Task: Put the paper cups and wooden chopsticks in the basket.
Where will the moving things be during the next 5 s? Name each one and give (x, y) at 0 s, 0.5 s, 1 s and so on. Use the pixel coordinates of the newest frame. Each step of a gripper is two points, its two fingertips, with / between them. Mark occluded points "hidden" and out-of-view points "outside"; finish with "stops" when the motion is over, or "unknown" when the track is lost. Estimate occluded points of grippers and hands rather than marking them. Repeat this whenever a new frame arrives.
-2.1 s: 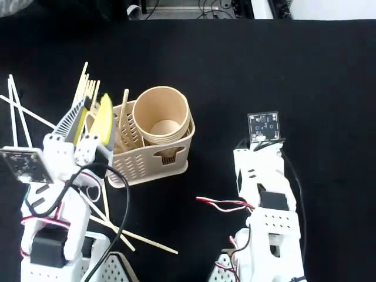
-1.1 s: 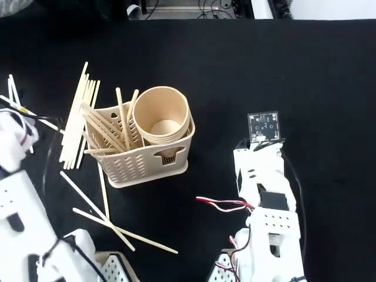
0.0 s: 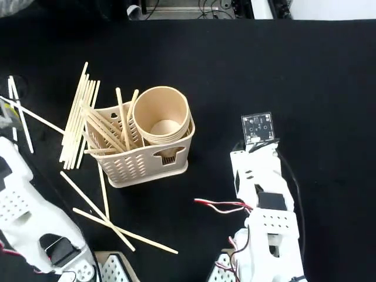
wooden chopstick: (32, 115) (33, 122) (34, 130) (27, 131) (8, 120) (3, 116) (0, 115) hidden (19, 115) (38, 98) (58, 57)
wooden chopstick: (13, 120) (12, 120) (10, 121) (8, 121) (10, 121) (6, 121) (0, 120) hidden (24, 121) (46, 100) (67, 75)
left gripper: (0, 116)/(12, 108) (1, 114)/(16, 106) (2, 112)/(20, 104) (1, 113)/(11, 109) (4, 112)/(11, 109) (3, 110)/(6, 108) (0, 109)/(0, 106) (0, 90)/(0, 87) (0, 66)/(1, 63) (8, 73)/(15, 69) (46, 49)/(54, 45)

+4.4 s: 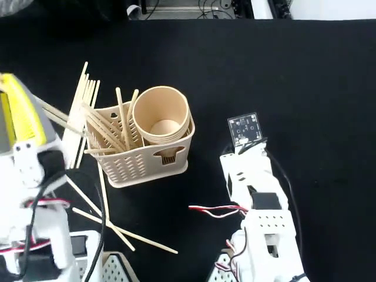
wooden chopstick: (34, 106) (54, 65) (73, 57) (94, 90) (93, 86) (105, 85) stops
wooden chopstick: (42, 105) (63, 80) (89, 89) (119, 128) stops
left gripper: (0, 78)/(7, 74) (39, 54)/(46, 50) (66, 62)/(77, 59) (54, 86)/(78, 81) (0, 98)/(0, 90) (0, 115)/(2, 108) (1, 115)/(14, 108) (6, 111)/(20, 105) (13, 106)/(23, 103) (13, 101)/(20, 99) (8, 94)/(15, 91)

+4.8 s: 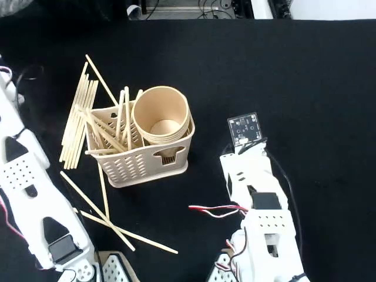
wooden chopstick: hidden hidden (25, 89) (47, 105) (75, 125) (103, 144) (108, 148) stops
wooden chopstick: (79, 125) (79, 125) (79, 125) (79, 125) (79, 125) (79, 125) (79, 125) (78, 124) (77, 124) (70, 123) (62, 122)
wooden chopstick: (75, 120) (75, 120) (75, 120) (75, 120) (75, 120) (75, 120) (75, 120) (75, 120) (74, 120) (67, 121) (59, 121)
wooden chopstick: (83, 125) (83, 125) (83, 125) (83, 125) (83, 125) (83, 125) (83, 125) (82, 124) (80, 124) (73, 122) (64, 120)
wooden chopstick: (74, 118) (74, 118) (74, 118) (74, 118) (74, 118) (74, 118) (74, 118) (74, 118) (73, 118) (66, 118) (58, 118)
wooden chopstick: (75, 103) (75, 103) (75, 103) (75, 103) (75, 103) (75, 103) (75, 103) (75, 103) (75, 103) (68, 103) (60, 102)
wooden chopstick: (81, 125) (81, 125) (81, 125) (81, 125) (81, 125) (81, 125) (81, 125) (80, 125) (78, 125) (70, 124) (60, 123)
wooden chopstick: (86, 125) (86, 125) (86, 125) (86, 125) (86, 125) (86, 125) (86, 125) (86, 125) (85, 125) (77, 125) (67, 125)
left gripper: (7, 98)/(13, 95) (9, 88)/(16, 86) (11, 79)/(19, 76) (14, 87)/(26, 81) (16, 98)/(34, 90) (18, 110)/(42, 99) (31, 107)/(54, 98) (46, 102)/(67, 98) (65, 107)/(86, 105) (65, 108)/(81, 107) (60, 108)/(69, 107)

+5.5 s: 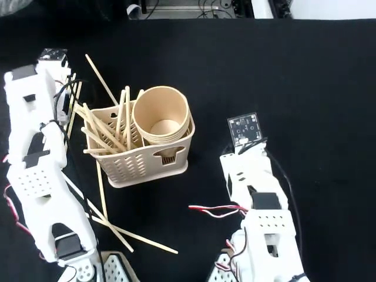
wooden chopstick: (59, 119) (34, 109) (13, 115) (28, 99) (77, 114) (108, 127) (110, 132) stops
left gripper: (58, 105)/(64, 103) (32, 90)/(39, 88) (12, 89)/(19, 87) (13, 87)/(22, 83) (56, 94)/(68, 91) (66, 108)/(85, 104) (37, 114)/(60, 109) (34, 103)/(54, 99) (47, 105)/(65, 102) (57, 106)/(71, 104) (52, 104)/(62, 102)

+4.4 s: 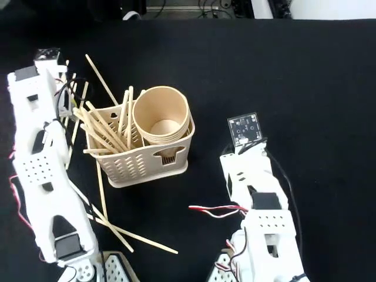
wooden chopstick: (57, 122) (53, 119) (48, 112) (39, 96) (45, 96) (72, 108) (99, 120) (116, 127) (117, 128) stops
wooden chopstick: (65, 116) (63, 116) (61, 116) (61, 116) (61, 116) (61, 116) (61, 116) (61, 116) (60, 116) (59, 116) (53, 114)
left gripper: (58, 107)/(73, 105) (53, 104)/(64, 102) (48, 99)/(54, 97) (37, 86)/(45, 83) (37, 88)/(46, 86) (53, 93)/(69, 90) (70, 98)/(92, 95) (75, 103)/(100, 99) (63, 105)/(84, 101) (51, 108)/(68, 104) (43, 107)/(57, 103)

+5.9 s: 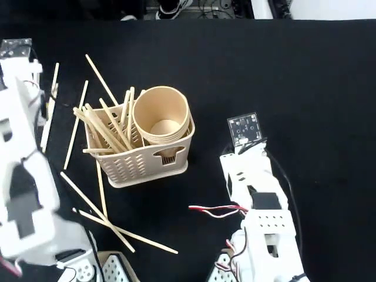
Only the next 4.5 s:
wooden chopstick: (118, 129) (116, 132) (116, 132) (116, 132) (112, 136) stops
wooden chopstick: (36, 106) (28, 103) (36, 125) (83, 94) (119, 121) (126, 126) stops
wooden chopstick: (34, 107) (25, 106) (35, 128) (82, 99) (103, 121) (107, 125) stops
left gripper: (35, 99)/(42, 96) (25, 106)/(32, 103) (21, 118)/(31, 115) (86, 102)/(95, 99) (79, 109)/(103, 105) (32, 121)/(56, 112) (34, 116)/(54, 111) (33, 115)/(51, 110) (36, 112)/(51, 107) (47, 109)/(55, 107)

